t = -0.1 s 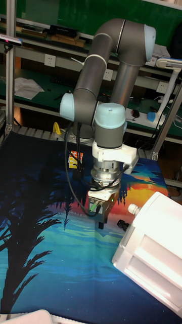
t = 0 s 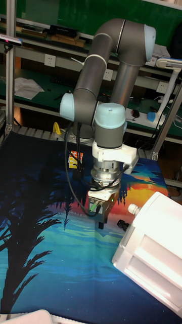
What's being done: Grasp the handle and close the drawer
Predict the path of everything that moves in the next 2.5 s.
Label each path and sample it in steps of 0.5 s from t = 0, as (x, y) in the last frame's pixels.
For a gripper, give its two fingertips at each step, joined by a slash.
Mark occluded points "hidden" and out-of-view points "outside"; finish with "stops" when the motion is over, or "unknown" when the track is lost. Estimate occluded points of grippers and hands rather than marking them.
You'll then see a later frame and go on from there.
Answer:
robot gripper: (101, 229)/(106, 223) (94, 221)/(106, 212) (88, 213)/(106, 201) (84, 208)/(107, 199) (81, 204)/(108, 198) (79, 202)/(109, 198)

